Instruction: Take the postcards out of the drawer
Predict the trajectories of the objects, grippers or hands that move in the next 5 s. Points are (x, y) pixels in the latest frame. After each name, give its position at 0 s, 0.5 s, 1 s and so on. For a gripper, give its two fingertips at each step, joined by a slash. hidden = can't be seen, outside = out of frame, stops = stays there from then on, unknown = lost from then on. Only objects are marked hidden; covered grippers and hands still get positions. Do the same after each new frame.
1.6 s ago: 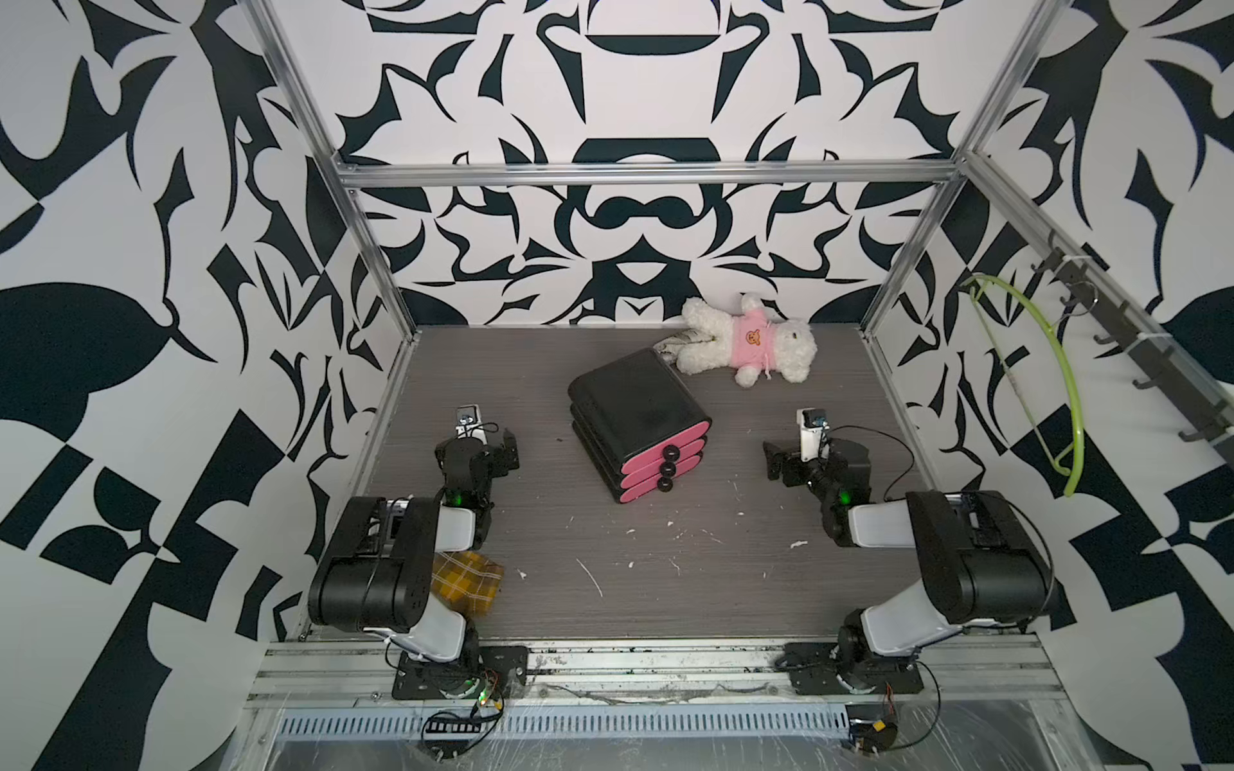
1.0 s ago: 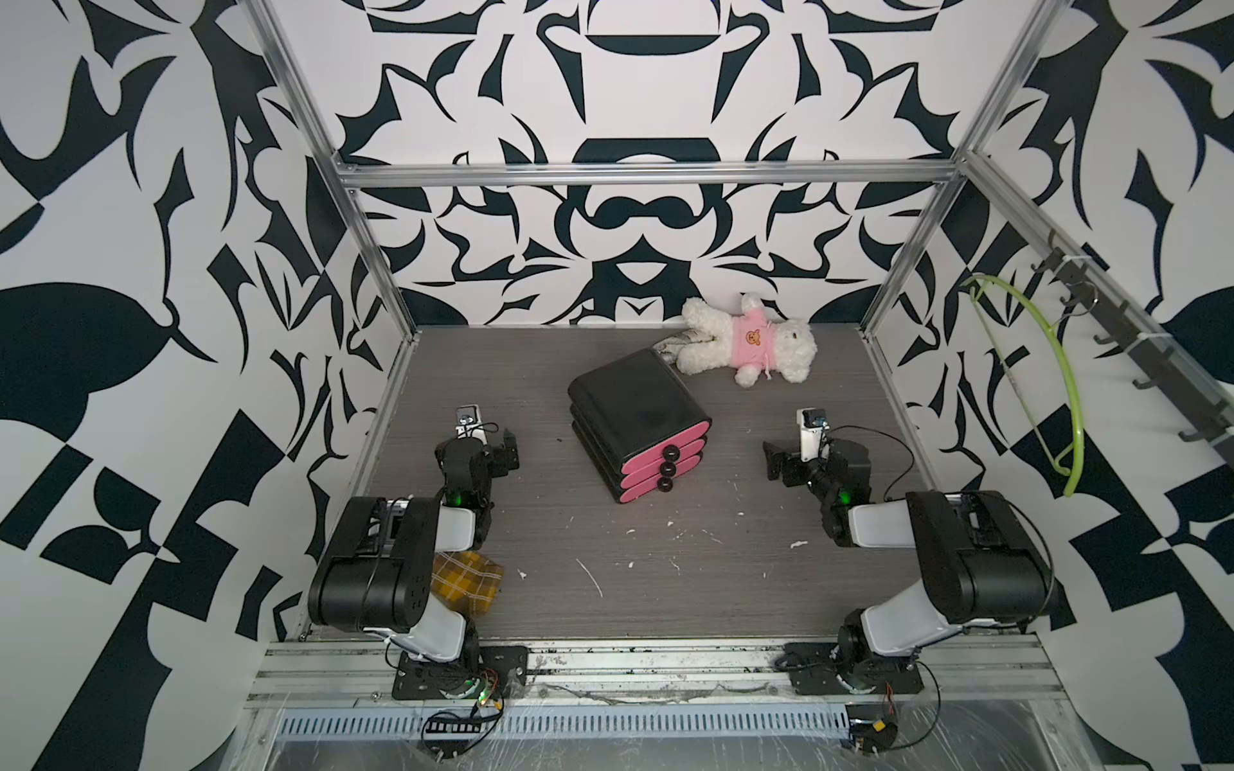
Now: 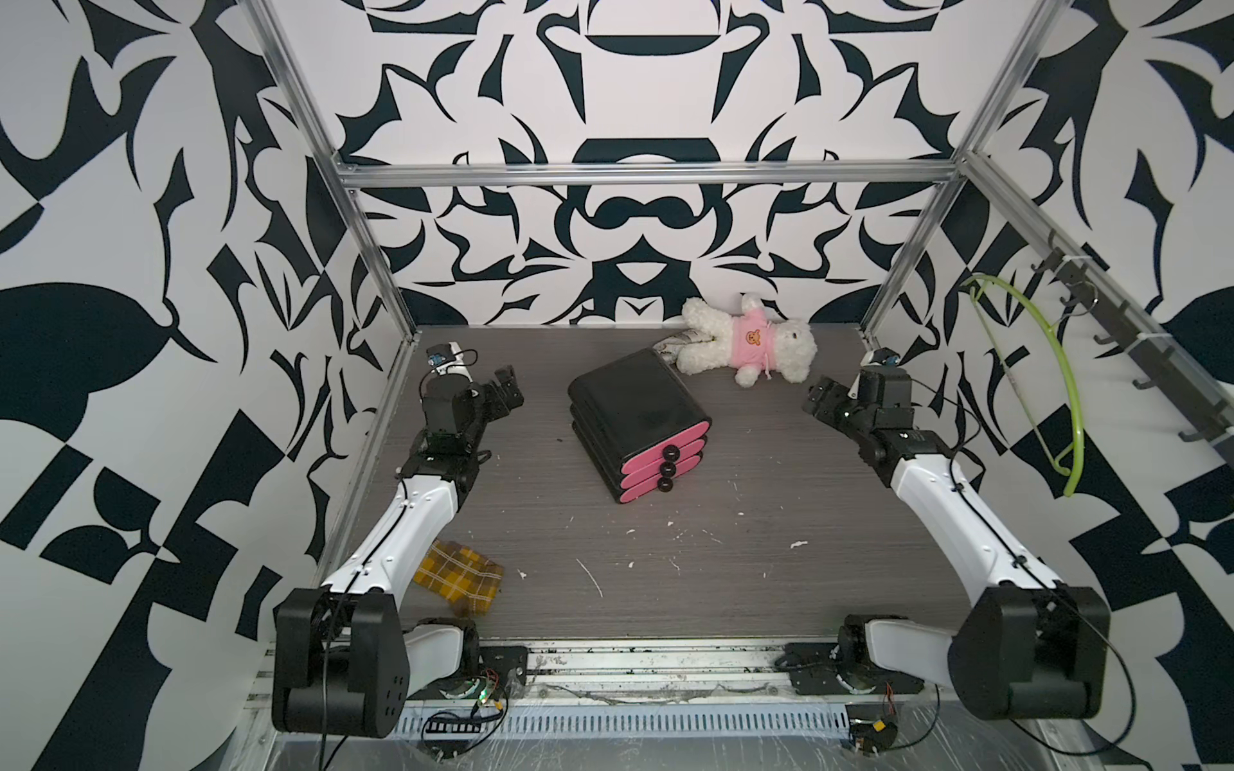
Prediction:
black drawer cabinet: (638, 424) (629, 428) (620, 432) (613, 436) stops
pink drawer with black knob: (640, 412) (632, 416) (624, 419) (617, 422) (616, 423) (615, 424) (615, 424) (615, 424) (615, 424) (616, 425) (624, 430)
left gripper: (522, 399)/(509, 370) (529, 398)/(517, 372) (536, 398)/(526, 374) (545, 397)/(536, 376) (563, 394)/(555, 374) (581, 392)/(575, 373) (587, 390)/(582, 371) stops
right gripper: (806, 407)/(818, 380) (741, 407)/(744, 380) (675, 408)/(670, 380) (628, 413)/(616, 385) (652, 434)/(642, 409) (677, 454)/(668, 434) (678, 465)/(671, 447) (663, 468)/(657, 452) (662, 463)/(658, 451) (666, 458)/(662, 450) (675, 463)/(671, 457)

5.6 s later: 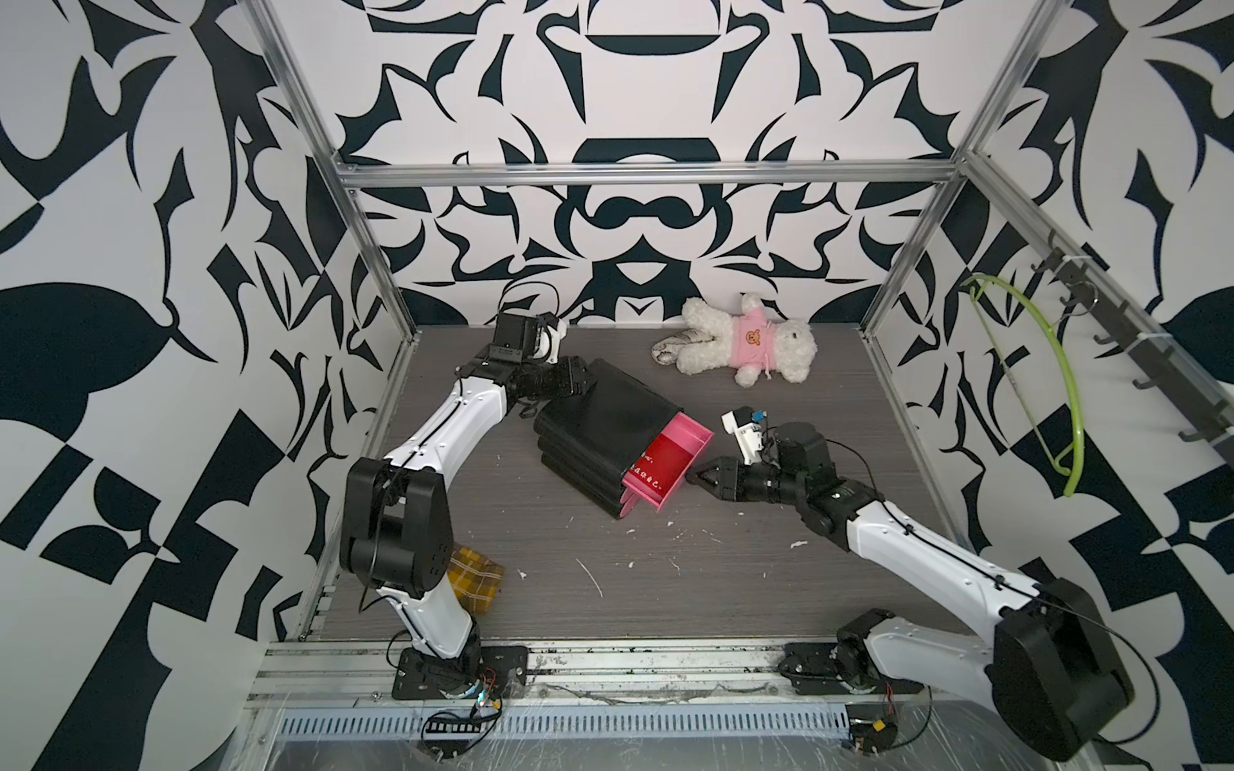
pink drawer with black knob: (644, 445) (655, 454) (661, 459) (664, 462) (667, 466) (669, 468) (669, 468) (669, 468) (668, 471) stops
red postcard with white text: (648, 459) (659, 467) (665, 472) (668, 476) (671, 479) (673, 482) (673, 482) (672, 483) (667, 489) (662, 494) (658, 497)
right gripper: (696, 476)/(694, 470) (707, 486)/(705, 479) (715, 493)/(715, 486) (705, 486)/(702, 476) (695, 478)/(688, 466) (685, 472)/(675, 459) (677, 469)/(668, 458) (669, 468)/(662, 459) (664, 472)/(657, 465) stops

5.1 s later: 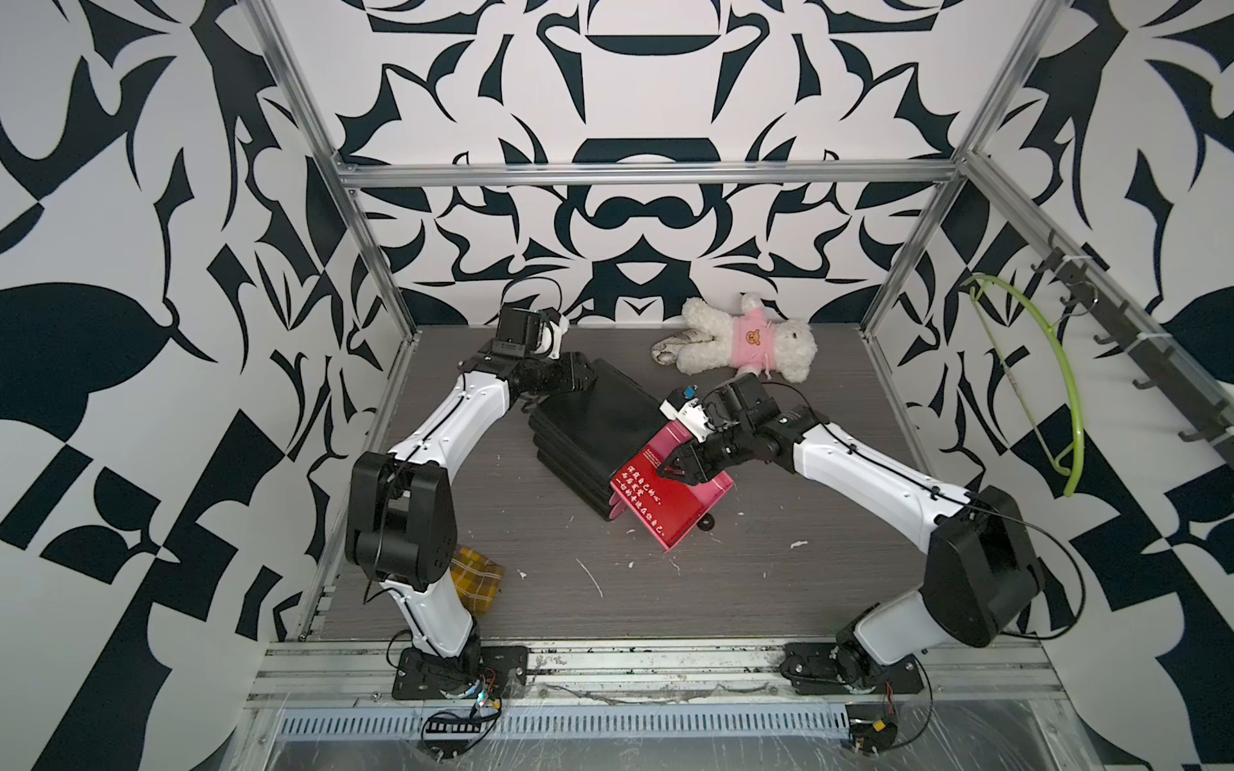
pink drawer with black knob: (663, 480) (661, 482) (659, 484) (654, 487) (650, 490) stops
red postcard with white text: (657, 497) (656, 498) (654, 499) (646, 502) (640, 503) (640, 503) (640, 502) (640, 501) (637, 501) stops

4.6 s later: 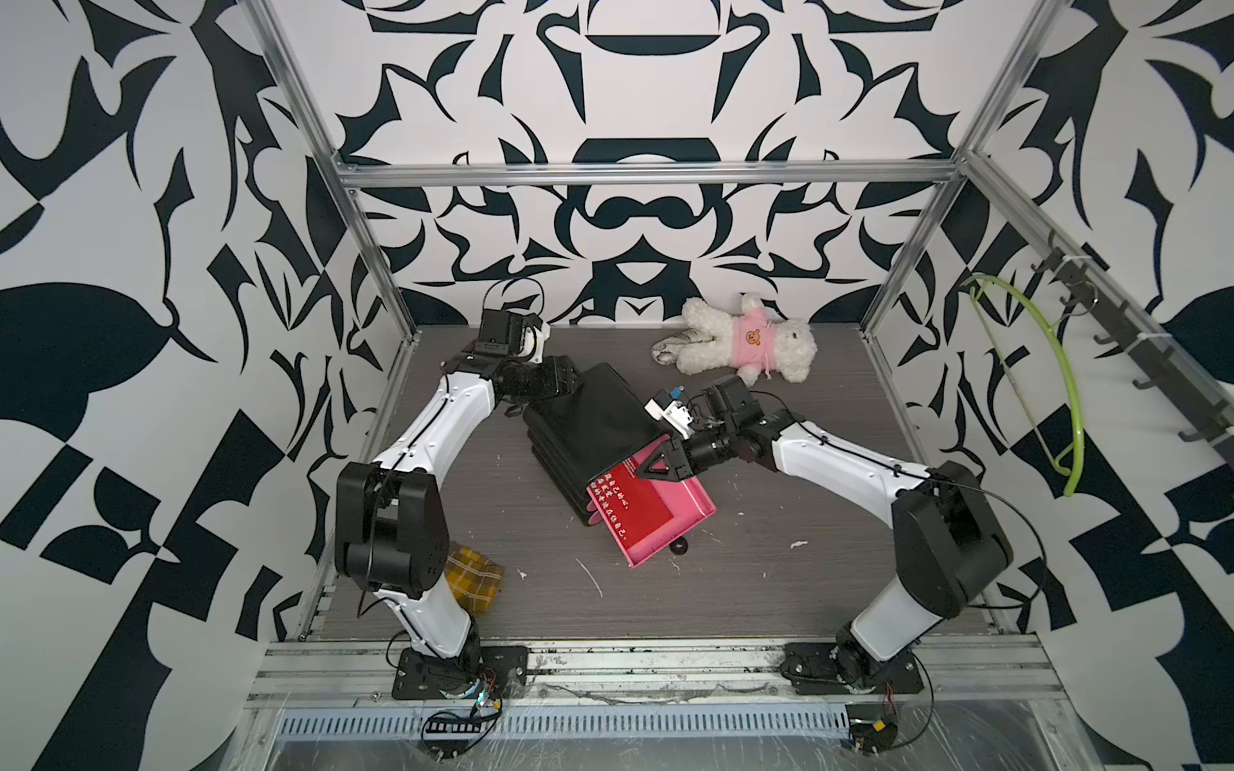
right gripper: (640, 478)/(634, 472) (641, 481)/(635, 474) (642, 485)/(636, 476) (638, 489)/(632, 479) (621, 494)/(614, 484) (625, 500)/(615, 489) (637, 506)/(625, 493) (636, 510)/(621, 496) (620, 512)/(603, 498) (621, 527)/(603, 506) (622, 537)/(603, 508)

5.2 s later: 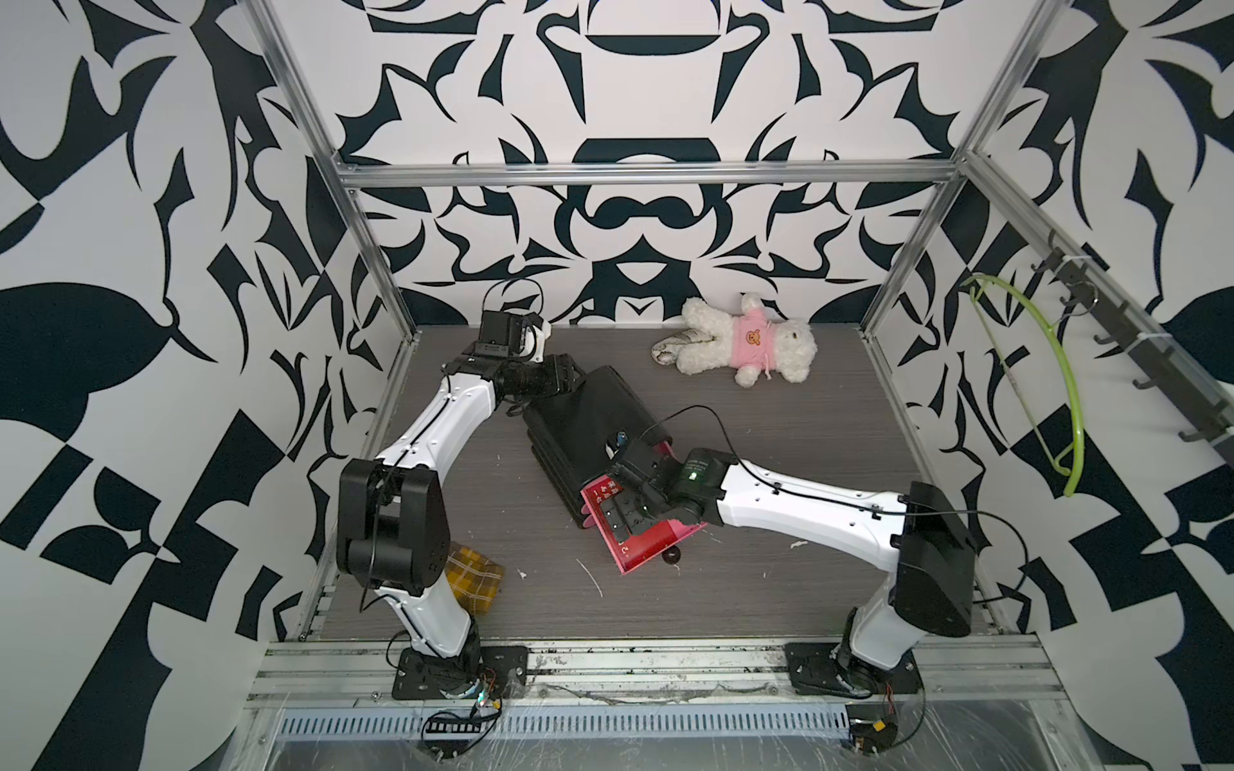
left gripper: (582, 384)/(575, 362) (582, 384)/(575, 362) (582, 384)/(575, 362) (582, 384)/(575, 362) (582, 384)/(575, 362) (582, 384)/(575, 362) (582, 384)/(575, 362) (582, 384)/(575, 362) (582, 384)/(575, 362) (580, 392)/(571, 370) (567, 436)/(550, 409)

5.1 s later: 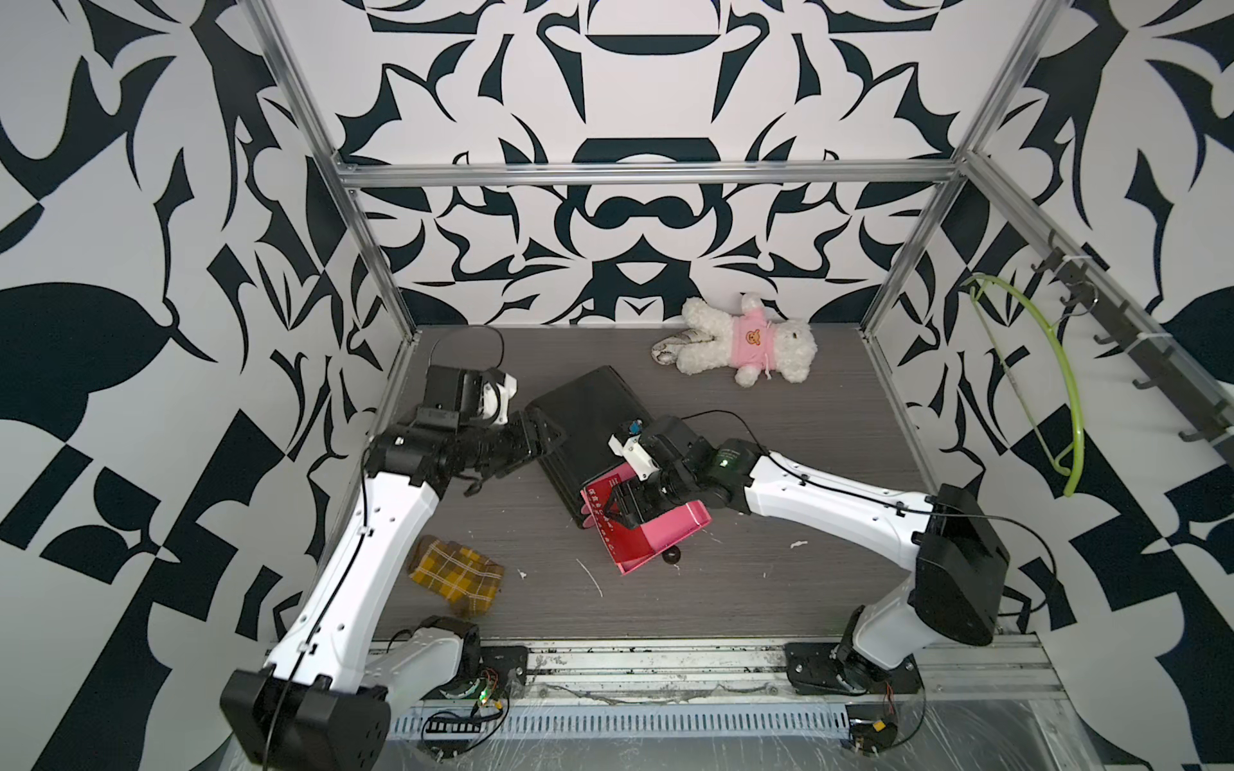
red postcard with white text: (627, 517) (627, 517) (627, 517) (627, 516) (631, 512) (647, 490) (673, 453) (690, 422) (697, 412) (729, 411) (719, 434)
left gripper: (565, 441)/(548, 414) (572, 512)/(577, 490) (592, 516)/(600, 504) (593, 518)/(598, 508) (600, 514)/(604, 507) (619, 487)/(620, 482) (648, 450)/(648, 445) (668, 419)/(668, 412) (645, 404)/(646, 389) (579, 394)/(582, 365) (561, 397)/(559, 368)
right gripper: (619, 522)/(602, 511) (619, 520)/(602, 509) (621, 520)/(603, 508) (630, 518)/(612, 505) (648, 512)/(631, 494) (679, 484)/(665, 463) (695, 459)/(683, 440) (699, 435)/(688, 421) (708, 426)/(699, 416) (737, 420)/(730, 413) (731, 439)/(725, 432)

